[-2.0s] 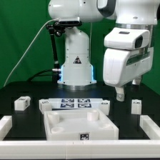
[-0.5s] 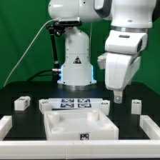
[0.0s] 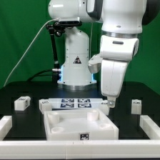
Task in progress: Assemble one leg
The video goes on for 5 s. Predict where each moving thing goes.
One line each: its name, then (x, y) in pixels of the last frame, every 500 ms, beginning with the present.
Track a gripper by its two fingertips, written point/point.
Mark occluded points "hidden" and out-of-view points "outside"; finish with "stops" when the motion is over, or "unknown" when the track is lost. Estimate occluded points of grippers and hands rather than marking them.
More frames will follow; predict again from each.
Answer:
white square tabletop: (80, 126) (80, 126) (80, 126) (80, 126) (80, 126) (80, 126) (81, 127) (84, 127) (92, 128) (110, 129) (117, 130)
gripper: (112, 105)/(115, 95) (103, 110)/(99, 101) (101, 111)/(95, 102) (84, 112)/(78, 104) (76, 117)/(71, 108) (77, 121)/(73, 112) (75, 117)/(74, 116) (75, 117)/(74, 116) (88, 117)/(88, 116) (110, 119)/(109, 118) (112, 120)/(111, 118)

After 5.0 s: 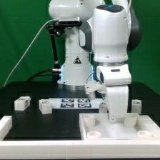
gripper: (112, 120)/(111, 118) (113, 124)/(109, 115) (114, 122)/(110, 112) (120, 102)/(119, 96) (117, 102)/(122, 96) (117, 100)/(137, 96) (123, 98)/(145, 97) (127, 98)/(150, 97) (126, 97)/(148, 96) (124, 96)/(146, 96) (128, 102)/(149, 102)

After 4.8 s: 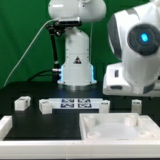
white table leg with tags: (136, 107) (136, 107) (136, 107) (138, 107) (136, 98) (134, 88) (136, 89) (141, 90) (145, 90) (147, 92) (148, 95)
gripper: (126, 98)/(148, 98) (128, 104)/(149, 105) (128, 107)/(149, 107) (134, 107)/(144, 107) (134, 107)/(144, 107) (129, 87)/(139, 87) (132, 88)/(142, 88) (135, 83)/(146, 82) (144, 81)/(155, 79) (150, 75)/outside (141, 83)/(152, 82)

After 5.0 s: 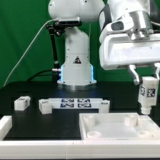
white table leg with tags: (148, 95) (150, 96) (148, 103) (146, 109) (146, 115) (145, 118) (146, 118) stops
gripper: (141, 83)/(152, 82) (145, 85)/(155, 84) (139, 92)/(150, 91) (140, 99)/(151, 98) (140, 104)/(152, 103) (138, 107)/(149, 107) (133, 109)/(154, 107) (130, 109)/(156, 107) (134, 100)/outside (135, 105)/outside (136, 105)/outside

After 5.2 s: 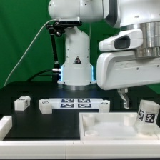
white table leg with tags: (148, 118) (148, 118) (147, 118) (143, 118) (145, 118) (144, 118) (144, 118) (146, 119) stops
gripper: (132, 107)/(159, 103) (132, 108)/(159, 104) (130, 111)/(157, 107) (137, 110)/(149, 108) (138, 110)/(152, 109) (137, 110)/(150, 110) (136, 109)/(146, 111) (130, 109)/(157, 112) (132, 110)/outside (134, 112)/outside (141, 112)/(154, 111)

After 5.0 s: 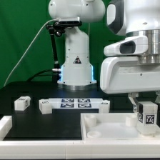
white square tabletop: (118, 130) (118, 130) (118, 130) (118, 130) (118, 130) (118, 130) (118, 130) (114, 130) (115, 130) (117, 130) (118, 130)
white table leg with tags: (147, 119) (146, 120) (146, 120) (146, 120) (146, 120) (146, 120) (146, 120) (143, 119) (144, 120) (145, 120) (145, 120)
gripper: (141, 112)/(154, 111) (139, 112)/(153, 112) (140, 111)/(152, 113) (143, 111)/(150, 113) (137, 110)/(156, 114) (130, 111)/outside (130, 113)/(159, 112) (137, 113)/(151, 112) (138, 113)/(152, 114) (140, 112)/(151, 114) (142, 112)/(148, 115)

